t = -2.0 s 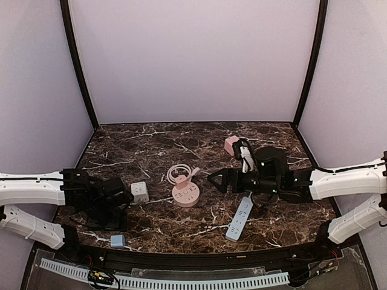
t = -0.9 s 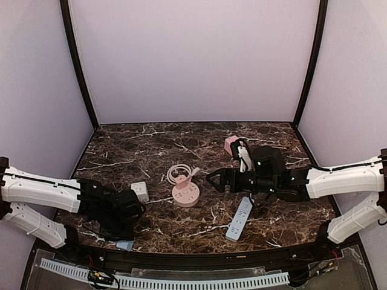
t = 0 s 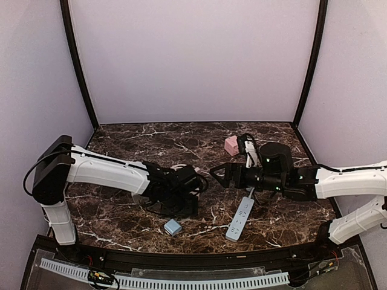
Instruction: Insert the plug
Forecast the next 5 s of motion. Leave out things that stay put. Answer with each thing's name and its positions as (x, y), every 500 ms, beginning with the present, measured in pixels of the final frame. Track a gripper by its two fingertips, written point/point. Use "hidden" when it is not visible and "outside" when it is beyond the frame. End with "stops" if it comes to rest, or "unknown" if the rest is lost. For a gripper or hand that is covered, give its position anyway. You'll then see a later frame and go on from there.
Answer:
small blue plug adapter: (173, 227) (173, 227) (174, 228) (174, 228) (175, 227) hidden (177, 219) (178, 222) (180, 221) (185, 217) (194, 205)
robot's left gripper: (176, 212)/(196, 212) (168, 201)/(189, 208) (159, 213)/(173, 228) (155, 219)/(167, 235) (166, 217)/(177, 230) (171, 213)/(183, 226) (169, 220)/(178, 234) (172, 220)/(178, 231) (175, 219)/(179, 229) (181, 214)/(186, 223) (194, 194)/(199, 203)
robot's right gripper: (211, 172)/(229, 172) (212, 172)/(231, 172) (212, 174)/(231, 173) (212, 174)/(231, 174) (211, 175)/(231, 174) (211, 175)/(230, 174) (210, 175)/(229, 174) (210, 175)/(229, 174) (210, 176)/(228, 175) (209, 176)/(228, 175) (208, 189)/(227, 187)

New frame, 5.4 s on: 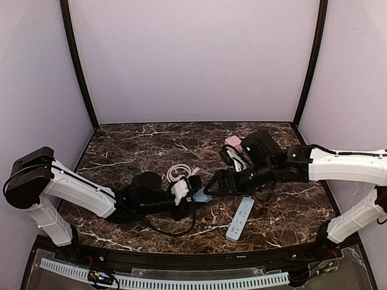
small blue plug adapter: (203, 195) (207, 197) (214, 194) (231, 186) (239, 179) (239, 179) (239, 181) (245, 182) (240, 184) (233, 188) (235, 186)
round pink power socket: hidden (186, 195) (186, 195) (186, 195) (186, 195) (186, 195) (187, 195) (192, 197) (193, 197) (193, 197) (202, 196)
robot's left gripper: (201, 193)/(205, 203) (205, 196)/(208, 207) (201, 188)/(209, 210) (179, 165)/(198, 183) (177, 172)/(191, 186) (175, 176)/(186, 186) (179, 180)/(183, 184) (179, 189)/(189, 192) (175, 191)/(199, 195) (172, 188)/(191, 198) (186, 195)/(203, 202)
robot's right gripper: (205, 192)/(224, 194) (200, 201)/(214, 203) (204, 199)/(209, 200) (232, 181)/(238, 182) (239, 176)/(245, 176) (237, 181)/(243, 181) (236, 181)/(242, 181) (244, 181)/(249, 181) (239, 182)/(245, 182) (229, 188)/(235, 188) (231, 186)/(237, 187)

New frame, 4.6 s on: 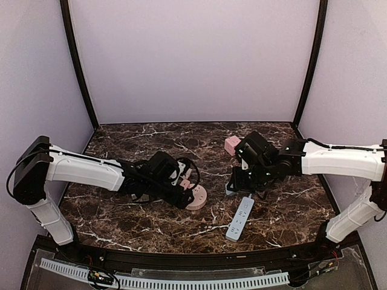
small blue plug adapter: (232, 189) (236, 186) (236, 186) (228, 189) (221, 193) (219, 193) (220, 190) (221, 189) (221, 188) (219, 187) (217, 187)
round pink power socket: (193, 197) (204, 196) (208, 196) stops
robot's left gripper: (174, 189)/(193, 199) (188, 196)/(205, 203) (204, 204)/(220, 211) (170, 173)/(192, 183) (152, 169)/(175, 178) stops
robot's right gripper: (229, 188)/(235, 188) (232, 186)/(238, 186) (236, 183)/(242, 184) (220, 188)/(226, 188) (214, 192)/(220, 192) (216, 191)/(223, 191) (217, 188)/(223, 188) (219, 188)/(225, 187) (218, 188)/(224, 187) (217, 189)/(223, 188) (214, 188)/(221, 187)

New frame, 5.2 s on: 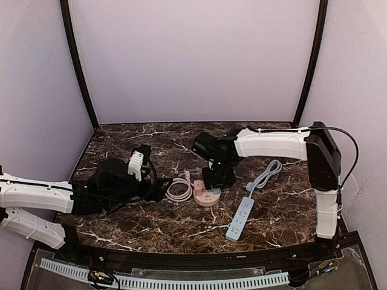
pink cube adapter: hidden hidden hidden hidden (233, 146) (233, 146) (234, 146) (235, 146) (225, 147) (225, 163) (218, 176)
robot's left gripper: (151, 170)/(172, 180) (149, 170)/(170, 180) (149, 170)/(170, 179) (149, 170)/(170, 179) (149, 171)/(170, 180) (150, 171)/(171, 180) (151, 171)/(171, 181) (151, 171)/(171, 180) (161, 172)/(179, 180) (193, 159)/(206, 160) (204, 174)/(215, 174)
robot's right gripper: (208, 189)/(221, 188) (204, 165)/(231, 163) (215, 153)/(238, 147) (225, 155)/(244, 148) (223, 145)/(240, 140) (227, 148)/(243, 143) (227, 149)/(238, 145) (230, 150)/(241, 146) (218, 162)/(229, 153) (218, 173)/(230, 160) (213, 186)/(225, 170)

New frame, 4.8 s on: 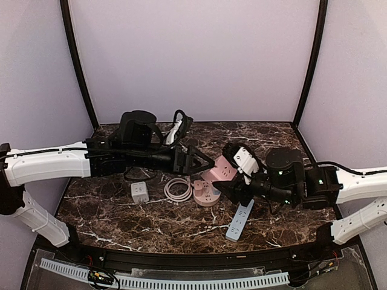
pink cube adapter: (220, 173) (217, 179) (216, 182) (218, 181) (221, 177) (225, 196) (232, 209) (227, 208) (202, 195) (206, 199) (211, 204)
robot's left gripper: (201, 165)/(214, 165) (207, 182)/(217, 182) (209, 185)/(219, 185) (212, 187)/(221, 187) (214, 186)/(223, 186) (215, 204)/(228, 207) (222, 211)/(237, 217) (218, 207)/(234, 214) (190, 192)/(205, 203) (207, 202)/(209, 221) (216, 204)/(210, 225)
robot's right gripper: (214, 183)/(226, 168) (211, 191)/(223, 174) (212, 193)/(223, 176) (212, 195)/(222, 176) (215, 190)/(238, 167) (260, 152)/(284, 152) (272, 161)/(296, 167) (270, 177)/(294, 178) (250, 183)/(274, 185) (234, 194)/(252, 185) (237, 208)/(240, 185)

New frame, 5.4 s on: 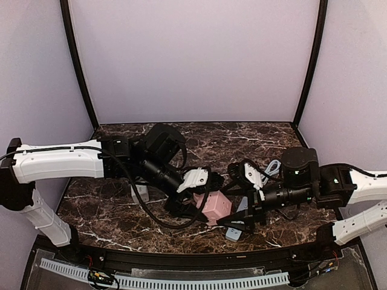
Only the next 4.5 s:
pink cube adapter: (214, 207) (213, 211) (211, 211) (209, 210) (207, 208) (206, 208) (212, 195) (218, 182) (224, 160) (217, 161)
robot's left gripper: (215, 200)/(207, 221) (213, 205)/(206, 224) (212, 203)/(205, 223) (208, 204)/(201, 223) (206, 201)/(200, 220) (206, 201)/(200, 221) (205, 185)/(197, 217) (195, 167)/(195, 196) (202, 155)/(204, 177) (208, 161)/(200, 182)
robot's right gripper: (218, 223)/(220, 194) (207, 218)/(211, 192) (206, 216)/(212, 193) (204, 220)/(212, 190) (205, 218)/(212, 195) (205, 219)/(209, 200) (209, 219)/(214, 200) (216, 198)/(224, 181) (224, 164)/(233, 154) (218, 169)/(225, 155)

